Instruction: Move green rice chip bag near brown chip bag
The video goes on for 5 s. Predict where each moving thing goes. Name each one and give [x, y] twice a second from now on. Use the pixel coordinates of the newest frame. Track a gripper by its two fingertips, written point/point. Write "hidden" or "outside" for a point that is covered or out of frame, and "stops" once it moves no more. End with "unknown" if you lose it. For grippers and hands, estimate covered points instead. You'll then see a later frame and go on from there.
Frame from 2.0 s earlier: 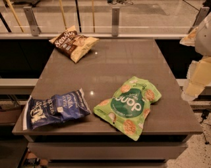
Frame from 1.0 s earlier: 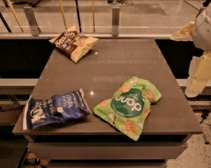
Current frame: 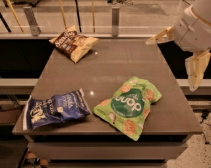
green rice chip bag: [129, 105] [129, 105] [129, 105] [129, 105] [129, 105] [128, 105] [128, 105] [128, 103] [130, 102] [131, 99] [132, 94]
robot gripper: [146, 43]/[192, 91] [141, 53]/[190, 96] [137, 55]/[184, 96] [129, 62]/[175, 100] [120, 73]/[164, 108] [113, 83]/[155, 115] [111, 90]/[149, 117] [114, 97]/[147, 117] [116, 98]/[143, 115] [119, 96]/[142, 110] [121, 93]/[140, 102]

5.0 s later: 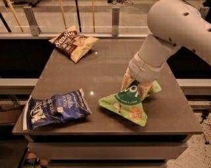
green rice chip bag: [132, 94] [136, 79] [140, 65] [139, 55] [137, 48] [130, 47] [122, 46] [117, 51] [114, 51] [112, 50] [112, 51]
robot gripper: [121, 93]/[140, 102] [126, 76]/[145, 86] [130, 61]/[148, 72] [130, 52]/[148, 61] [128, 46]/[146, 53] [121, 44]/[138, 52] [115, 44]/[130, 52] [110, 49]/[122, 58] [107, 50]/[119, 58] [105, 49]/[116, 57] [105, 49]/[116, 57]

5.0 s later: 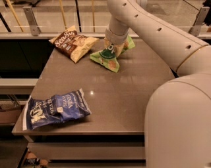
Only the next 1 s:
green rice chip bag: [112, 51] [110, 50] [108, 49]
robot gripper: [105, 49]/[116, 57] [101, 48]/[116, 58] [94, 47]/[119, 61]

